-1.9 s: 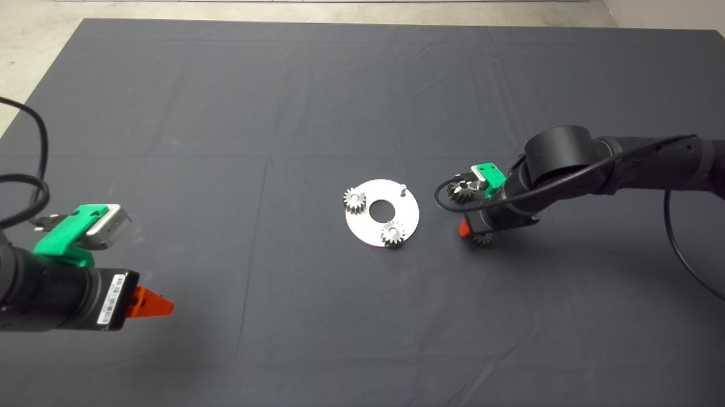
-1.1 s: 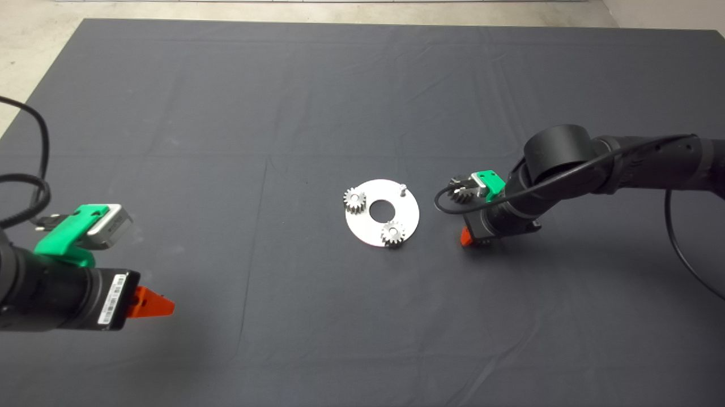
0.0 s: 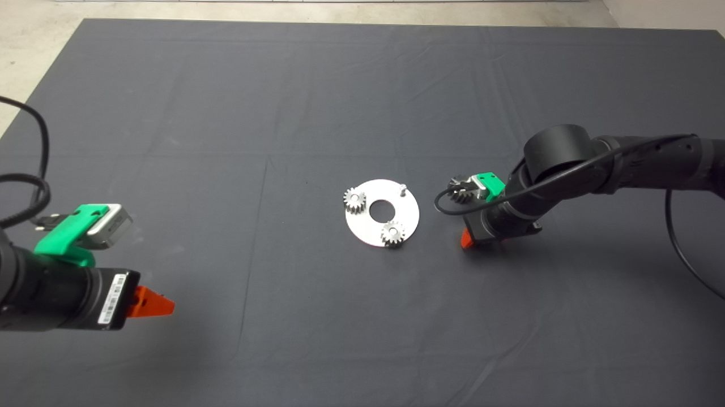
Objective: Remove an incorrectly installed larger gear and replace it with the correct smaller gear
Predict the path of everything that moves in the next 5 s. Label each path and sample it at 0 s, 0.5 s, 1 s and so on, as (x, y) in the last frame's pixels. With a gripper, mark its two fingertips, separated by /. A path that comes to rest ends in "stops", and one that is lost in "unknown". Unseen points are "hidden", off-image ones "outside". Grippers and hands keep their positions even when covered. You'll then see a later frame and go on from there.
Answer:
robot's right gripper: (468, 245)/(499, 241) (468, 245)/(499, 241) (468, 243)/(499, 239) (466, 237)/(497, 232) (464, 236)/(495, 231) (464, 236)/(494, 231) (467, 235)/(492, 231) stops

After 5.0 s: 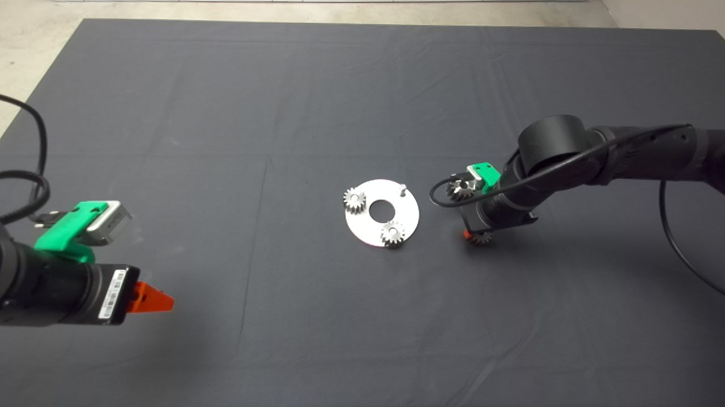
small silver gear: (480, 234) (480, 234) (480, 234) (478, 232) (474, 209) (462, 188) (440, 192) (436, 198) (429, 199) (420, 198) (414, 197)
robot's right gripper: (470, 232)/(488, 230) (470, 232)/(487, 229) (470, 232)/(486, 229) (470, 231)/(486, 229) (472, 201)/(488, 199) (460, 182)/(477, 179) (431, 190)/(448, 186) (430, 194)/(447, 189) (427, 200)/(443, 196) (404, 200)/(420, 196) (406, 199)/(422, 195)

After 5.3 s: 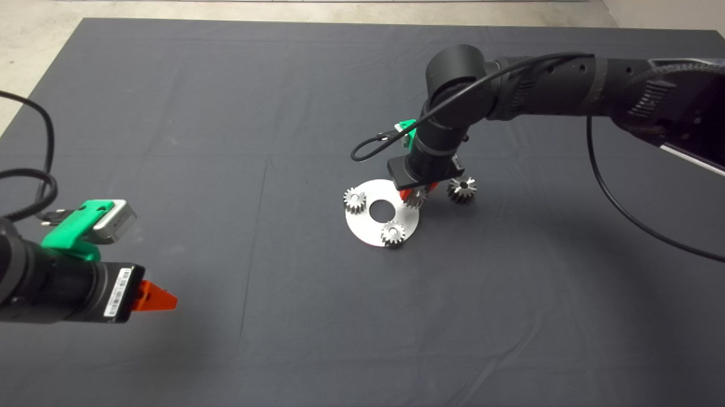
robot's right gripper: (407, 197)/(423, 193) (408, 194)/(424, 191) (398, 197)/(414, 192) (395, 197)/(411, 193) (401, 189)/(416, 185) (405, 183)/(420, 178) (402, 183)/(417, 178) (398, 185)/(413, 180) (395, 187)/(410, 183) (395, 193)/(410, 189) (395, 193)/(410, 189)

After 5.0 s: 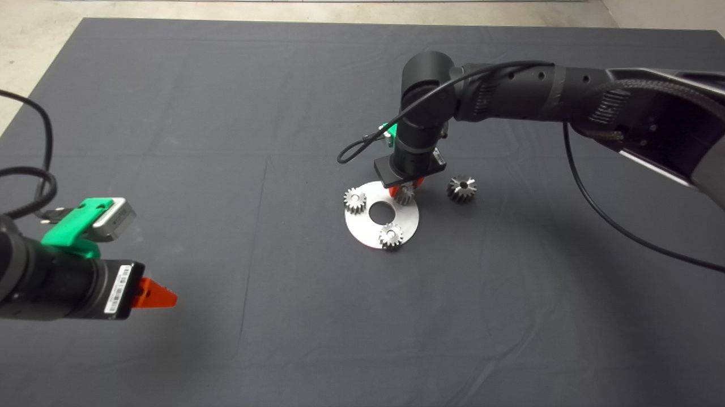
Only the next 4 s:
robot's left gripper: (124, 299)/(177, 299) (124, 299)/(177, 299) (124, 300)/(177, 300) (124, 300)/(177, 300) (123, 298)/(176, 297) (130, 287)/(182, 288) (126, 273)/(177, 272) (128, 275)/(178, 275) (129, 286)/(181, 287)
robot's right gripper: (395, 193)/(410, 189) (396, 195)/(410, 190) (396, 194)/(411, 190) (395, 193)/(411, 188) (392, 193)/(412, 187) (386, 189)/(413, 180) (386, 163)/(421, 152) (395, 158)/(438, 145) (429, 191)/(482, 175)

